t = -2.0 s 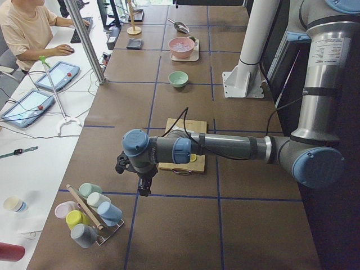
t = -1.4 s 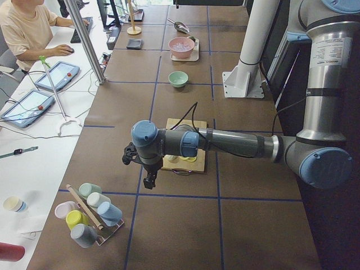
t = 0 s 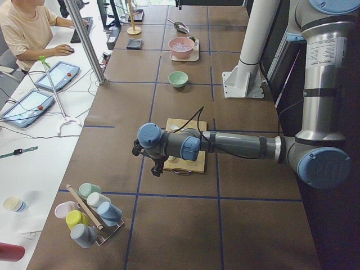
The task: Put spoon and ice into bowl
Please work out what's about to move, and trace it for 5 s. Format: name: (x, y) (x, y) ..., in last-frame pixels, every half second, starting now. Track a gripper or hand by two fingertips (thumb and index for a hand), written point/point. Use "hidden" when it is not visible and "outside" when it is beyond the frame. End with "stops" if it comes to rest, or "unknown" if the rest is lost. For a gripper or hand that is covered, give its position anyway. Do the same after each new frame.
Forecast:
white spoon: (182, 129) hidden hidden (182, 129) (182, 129) (182, 129) (182, 128) (183, 112) (184, 93) (184, 75) (183, 76)
hand on the left: (69, 47)/(74, 49) (69, 47)/(75, 49) (69, 47)/(74, 49) (69, 47)/(74, 49) (69, 47)/(74, 49) (69, 47)/(74, 49) (69, 47)/(74, 49) (65, 44)/(70, 46) (61, 40)/(66, 43) (58, 37)/(62, 39) (58, 37)/(61, 39)
hand on the right: (84, 26)/(88, 25) (84, 26)/(88, 25) (84, 26)/(89, 25) (83, 26)/(88, 25) (80, 26)/(86, 25) (78, 26)/(83, 25) (73, 28)/(77, 28) (64, 31)/(66, 32) (55, 35)/(55, 37) (46, 39)/(44, 41) (46, 38)/(43, 41)
robot's left gripper: (162, 171)/(169, 154) (168, 146)/(174, 131) (177, 136)/(182, 125) (180, 137)/(186, 126) (182, 136)/(188, 127) (183, 135)/(186, 129) (184, 131)/(185, 129) (184, 114)/(185, 112) (186, 83)/(186, 81) (187, 78)/(188, 76) (186, 78)/(187, 77)

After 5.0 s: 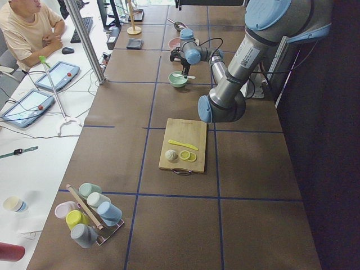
hand on the left: (58, 37)/(61, 39) (58, 37)/(62, 39) (58, 37)/(62, 39) (59, 37)/(63, 39) (59, 37)/(63, 39) (59, 37)/(63, 39) (59, 37)/(63, 39) (48, 28)/(53, 28) (35, 18)/(41, 15) (27, 12)/(34, 6) (28, 12)/(34, 7)
robot's left gripper: (186, 78)/(187, 77) (184, 80)/(186, 76) (178, 78)/(181, 71) (172, 82)/(175, 75) (172, 85)/(175, 77) (172, 85)/(176, 77) (173, 85)/(176, 77) (172, 85)/(176, 77) (172, 83)/(176, 75) (176, 90)/(180, 80) (177, 95)/(181, 85)
robot's right gripper: (180, 10)/(177, 8) (179, 12)/(177, 10) (177, 15)/(176, 14) (174, 24)/(174, 22) (175, 40)/(177, 35) (177, 46)/(180, 40) (179, 48)/(182, 42) (179, 48)/(181, 45) (179, 45)/(180, 44) (178, 55)/(179, 54) (177, 70)/(178, 69)

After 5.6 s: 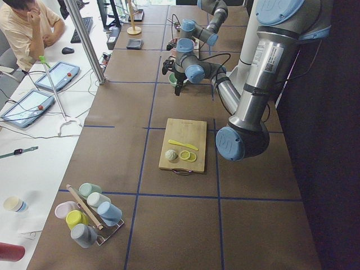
hand on the left: (29, 13)/(35, 8) (29, 13)/(35, 8) (29, 13)/(35, 8) (29, 12)/(35, 8) (29, 12)/(35, 8) (29, 12)/(35, 8) (30, 13)/(36, 9) (32, 13)/(39, 10) (35, 13)/(41, 11) (35, 13)/(41, 12) (37, 15)/(43, 15)
robot's left gripper: (178, 95)/(181, 85) (176, 98)/(180, 87) (168, 114)/(174, 102) (158, 135)/(168, 123) (155, 166)/(165, 149) (164, 180)/(172, 161) (160, 194)/(168, 175) (162, 200)/(168, 180) (166, 202)/(169, 181) (165, 201)/(168, 181) (162, 198)/(165, 178)
robot's right gripper: (175, 75)/(179, 71) (170, 55)/(175, 52) (174, 29)/(176, 26) (179, 12)/(178, 8) (180, 8)/(179, 4) (178, 5)/(177, 1) stops

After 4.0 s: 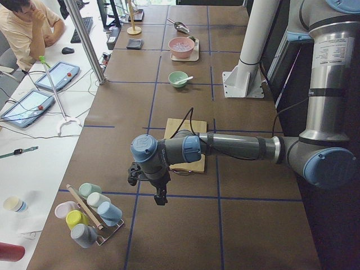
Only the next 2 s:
hand on the left: (35, 13)/(41, 11) (35, 13)/(41, 13) (37, 15)/(43, 15) (43, 20)/(49, 21) (49, 24)/(54, 27)
robot's left gripper: (166, 202)/(169, 181) (165, 201)/(168, 180) (161, 198)/(165, 178) (157, 197)/(162, 177) (156, 195)/(161, 176)

